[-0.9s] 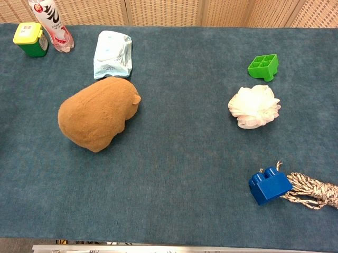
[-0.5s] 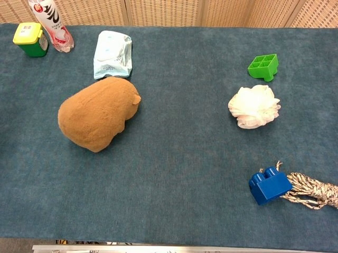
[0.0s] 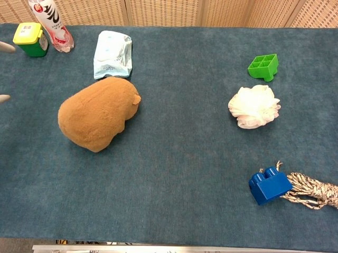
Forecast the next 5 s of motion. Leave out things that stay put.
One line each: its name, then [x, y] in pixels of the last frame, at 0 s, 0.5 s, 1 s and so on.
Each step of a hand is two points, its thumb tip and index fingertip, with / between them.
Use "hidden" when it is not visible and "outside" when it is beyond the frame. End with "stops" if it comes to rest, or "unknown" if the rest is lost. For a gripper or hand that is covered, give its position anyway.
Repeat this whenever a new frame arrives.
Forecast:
brown plush capybara: [98, 113] [98, 113] [98, 113] [98, 113] [94, 115] [91, 116] [92, 116] [92, 116] [92, 118] [84, 120] [89, 119]
five-fingered robot hand: [9, 97]/[15, 50] [68, 84]/[80, 56] [103, 86]/[111, 68] [128, 91]/[133, 79] [128, 99]/[132, 86] [123, 95]/[126, 85] [137, 96]/[140, 86] [138, 100]/[140, 88] [135, 108]/[136, 95] [128, 105]/[127, 95] [144, 106]/[142, 95]

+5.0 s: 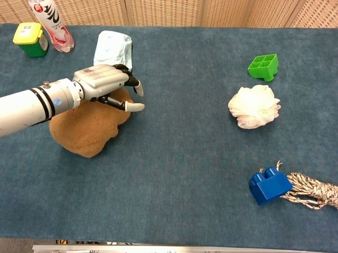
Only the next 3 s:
brown plush capybara: [89, 119] [86, 121] [84, 121] [87, 121] [80, 125] [82, 124] [83, 124]
five-fingered robot hand: [144, 106]/[142, 95] [139, 109]/[135, 100] [136, 109]/[129, 100] [141, 109]/[134, 100] [132, 108]/[123, 100] [129, 95]/[124, 85] [76, 69]/[72, 47]

